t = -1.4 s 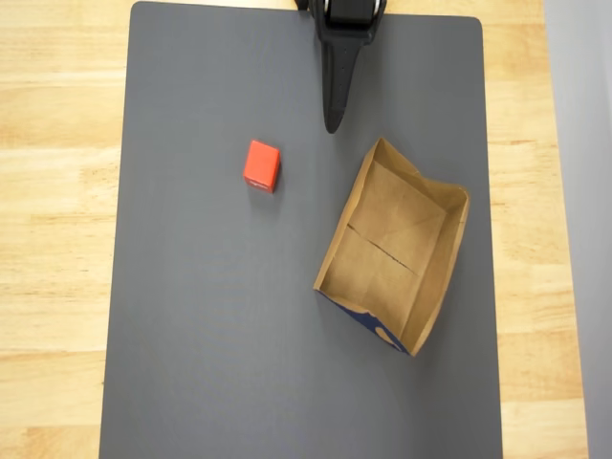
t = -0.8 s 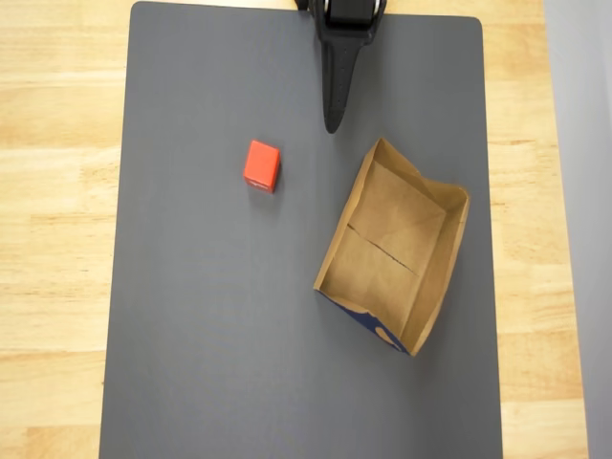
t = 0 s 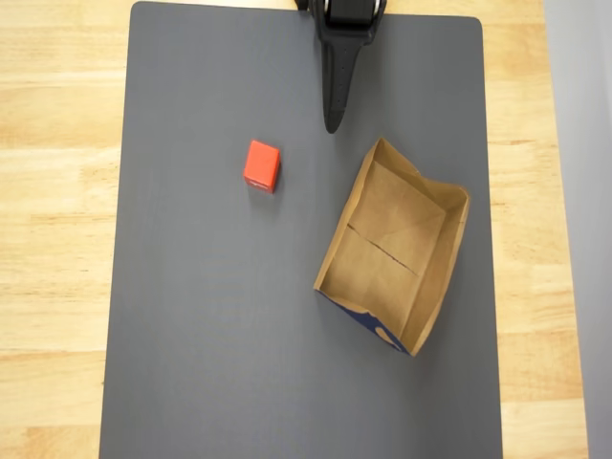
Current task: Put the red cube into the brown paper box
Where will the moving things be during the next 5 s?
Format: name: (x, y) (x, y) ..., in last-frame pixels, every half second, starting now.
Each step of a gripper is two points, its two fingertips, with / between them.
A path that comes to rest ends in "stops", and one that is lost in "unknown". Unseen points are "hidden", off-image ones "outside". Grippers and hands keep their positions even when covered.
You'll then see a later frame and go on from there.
black robot gripper: (332, 131)/(331, 126) (332, 131)/(331, 126) (332, 131)/(331, 126) (333, 131)/(332, 126) (311, 140)/(311, 135) (263, 166)/(267, 152) (260, 172)/(267, 148) (244, 183)/(259, 146) (251, 192)/(263, 151) (254, 198)/(264, 155) (260, 202)/(271, 161)

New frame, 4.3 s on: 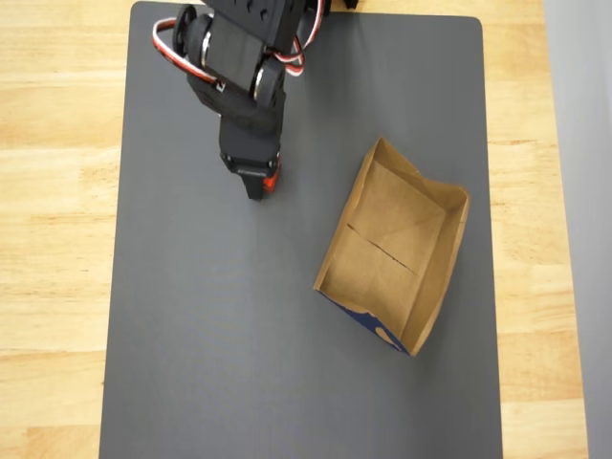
red cube: (262, 166) (260, 169) (309, 197) (378, 234) (396, 246) (425, 315) stops
brown paper box: (393, 247) (393, 247) (393, 247) (393, 247) (393, 247) (409, 272) stops
black robot gripper: (255, 198)/(265, 154) (251, 197)/(263, 156) (305, 224)/(305, 182) (381, 261)/(363, 216) (401, 273)/(379, 228) (405, 269)/(374, 220) (360, 206)/(343, 180) (311, 138)/(308, 133) (324, 129)/(321, 125) stops

